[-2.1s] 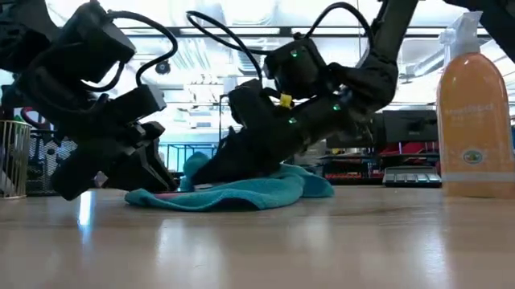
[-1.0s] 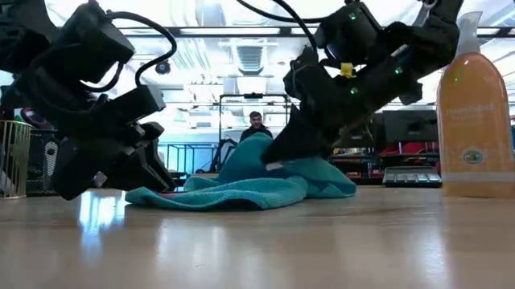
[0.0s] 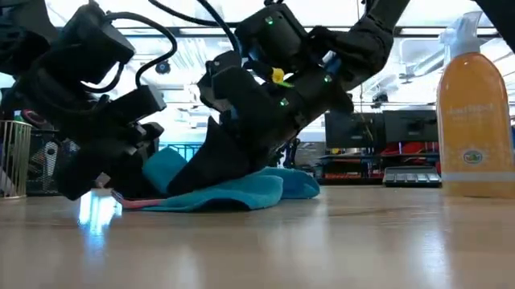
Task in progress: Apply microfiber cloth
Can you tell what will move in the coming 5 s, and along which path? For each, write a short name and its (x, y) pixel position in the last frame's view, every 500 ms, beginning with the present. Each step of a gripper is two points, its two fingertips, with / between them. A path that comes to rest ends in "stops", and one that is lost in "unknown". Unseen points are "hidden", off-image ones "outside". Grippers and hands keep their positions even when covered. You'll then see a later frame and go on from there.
teal microfiber cloth: (227, 185) (236, 185) (241, 185) (244, 185) (243, 187) (248, 184) (243, 188) stops
smartphone in pink case: (188, 197) (189, 197) (194, 195) (198, 193) (198, 193) (198, 193) (198, 193) (199, 193) (198, 177) (196, 171) (197, 163)
left gripper: (165, 195)/(175, 190) (165, 194)/(177, 189) (169, 193)/(180, 188) (174, 191)/(183, 187) (176, 191)/(185, 187) stops
right gripper: (167, 193)/(171, 186) (215, 182)/(221, 178) (245, 176)/(251, 172) (266, 171)/(271, 168) (270, 168)/(277, 166) (264, 149)/(271, 149) (270, 155)/(264, 149) (264, 184)/(253, 174) (219, 177)/(225, 161) (213, 167)/(218, 151) (214, 158)/(219, 147)

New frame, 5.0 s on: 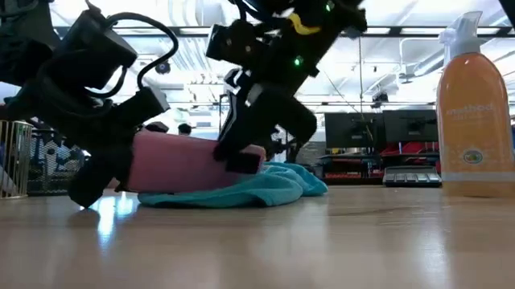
teal microfiber cloth: (243, 188) (243, 188) (244, 188) (243, 188) (236, 188) (227, 186) (200, 143) (226, 94) (255, 91) (263, 130) (182, 134)
smartphone in pink case: (197, 163) (243, 127) (285, 114) (320, 112) (340, 116) (323, 138) (284, 109) (261, 76) hidden (268, 5) (276, 28)
left gripper: (179, 193)/(188, 189) (181, 193)/(189, 189) (187, 189)/(194, 184) (213, 180)/(221, 174) (234, 177)/(244, 172) (220, 178)/(229, 175) (205, 79)/(214, 74) (234, 35)/(242, 29) (246, 46)/(255, 40) (249, 62)/(258, 55) (190, 62)/(198, 56)
right gripper: (214, 158)/(219, 147) (259, 115)/(259, 103) (300, 98)/(297, 86) (330, 99)/(328, 88) (344, 105)/(345, 96) (326, 123)/(329, 116) (288, 98)/(293, 93) (267, 56)/(272, 51) (275, 29)/(279, 25) (287, 5)/(292, 4) (291, 13)/(297, 8)

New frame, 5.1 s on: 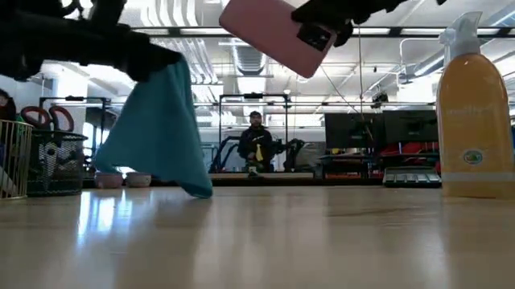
teal microfiber cloth: (161, 133) (174, 112) (106, 96) hidden hidden hidden hidden hidden hidden hidden hidden
smartphone in pink case: (278, 34) (284, 92) (276, 151) (247, 171) (244, 173) (245, 184) (244, 195) stops
left gripper: (175, 62)/(183, 55) (177, 37)/(185, 31) (95, 6)/(108, 5) outside outside outside outside outside (48, 56)/(56, 50) (98, 60)/(103, 43) (147, 64)/(150, 37)
right gripper: (291, 17)/(298, 10) (298, 77)/(302, 68) (284, 139)/(288, 130) (250, 161)/(256, 151) (246, 164)/(251, 154) (248, 171)/(248, 162) (251, 171)/(245, 164) (259, 140)/(253, 133) (267, 108)/(262, 103) (317, 110)/(311, 106) (366, 112)/(361, 109)

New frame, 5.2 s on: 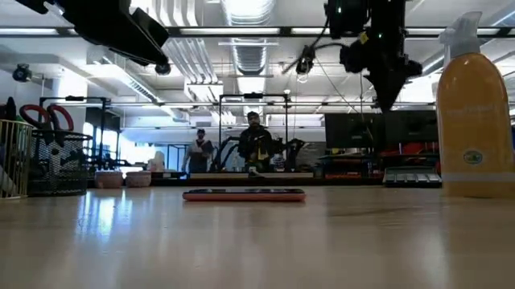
orange spray bottle: (474, 116) (488, 116) (502, 116) (513, 116) hidden hidden hidden hidden hidden hidden hidden
left gripper: (167, 66)/(169, 35) (163, 72)/(167, 40) (160, 79)/(165, 46) (156, 83)/(164, 50) (153, 78)/(167, 49) (172, 76)/(178, 52) (167, 79)/(172, 66) (153, 72)/(158, 64) (143, 75)/(148, 69) (136, 87)/(140, 80) (134, 92)/(138, 86)
right gripper: (386, 113)/(381, 110) (422, 127)/(426, 121) (457, 140)/(470, 131) (480, 152)/(498, 141) (454, 158)/(462, 149) (394, 152)/(400, 146) (376, 148)/(373, 140) (365, 113)/(361, 107) (374, 89)/(371, 84) (397, 76)/(394, 71) (408, 70)/(405, 65)

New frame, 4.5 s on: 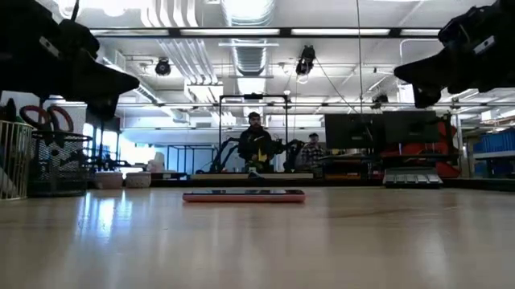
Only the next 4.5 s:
left gripper: (136, 87)/(140, 80) (134, 92)/(138, 86) (134, 95)/(138, 89) (130, 81)/(133, 75) (136, 82)/(139, 77) (138, 91)/(142, 86) (139, 98)/(143, 93) (140, 103)/(143, 98) (141, 107)/(144, 102) (141, 108)/(144, 104)
right gripper: (397, 76)/(394, 71) (408, 70)/(405, 65) (402, 79)/(399, 74) stops

